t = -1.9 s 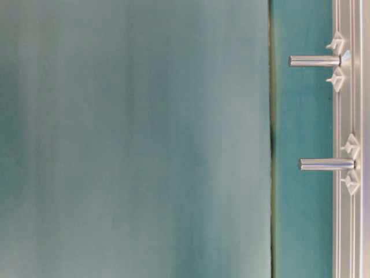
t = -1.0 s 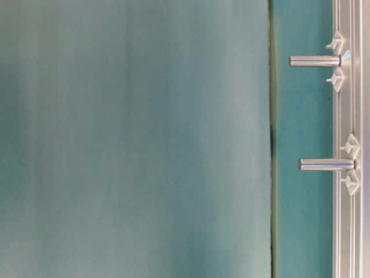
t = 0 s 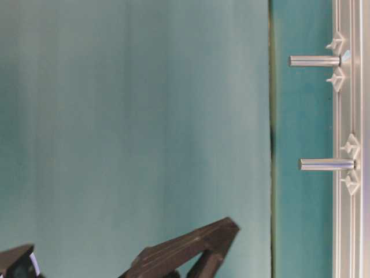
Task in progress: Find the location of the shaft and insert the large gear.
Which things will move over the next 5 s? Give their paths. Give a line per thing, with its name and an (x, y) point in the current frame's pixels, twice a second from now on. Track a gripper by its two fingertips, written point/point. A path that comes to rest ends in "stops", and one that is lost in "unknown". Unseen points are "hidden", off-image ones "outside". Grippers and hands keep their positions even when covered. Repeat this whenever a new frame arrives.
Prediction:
robot's left gripper: (219, 223)/(220, 225) (271, 201)/(272, 202) (328, 189)/(331, 191) outside outside outside outside outside outside outside outside

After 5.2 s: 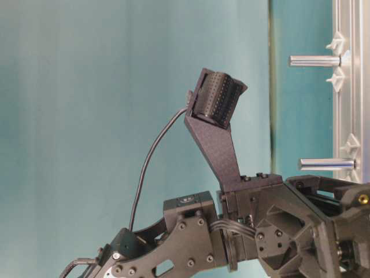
large blue gear: hidden hidden hidden (369, 188) (351, 179) (303, 155) (247, 125) (242, 95) (247, 60) (268, 44) (278, 45)
robot's left gripper: outside outside outside outside (325, 163)/(363, 176) (268, 137)/(292, 146) (211, 109)/(224, 116) (207, 83)/(220, 88) (218, 52)/(234, 55) (238, 34)/(257, 37) (249, 37)/(268, 40)

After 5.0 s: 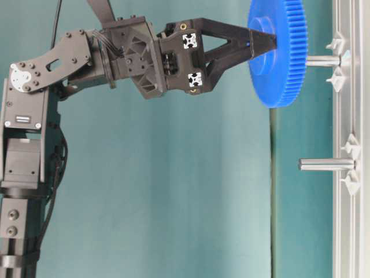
large blue gear: (278, 45) (289, 51) (290, 58) (290, 59) (289, 58) (288, 59) (305, 59) (328, 60) stops
robot's left gripper: (249, 37)/(268, 40) (262, 42)/(283, 45) (259, 56)/(277, 59) (258, 54)/(277, 56) (257, 48)/(276, 48) (256, 52)/(277, 50) (251, 45)/(273, 40) (240, 40)/(261, 34) (237, 42)/(257, 36) (197, 44)/(210, 36) (170, 67)/(179, 57)

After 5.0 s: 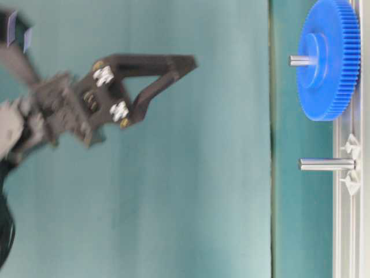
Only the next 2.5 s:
robot's left gripper: (170, 67)/(179, 58) (166, 91)/(172, 81) (156, 118)/(158, 109) (143, 140)/(142, 136) (129, 154)/(126, 154) (123, 172)/(118, 176)

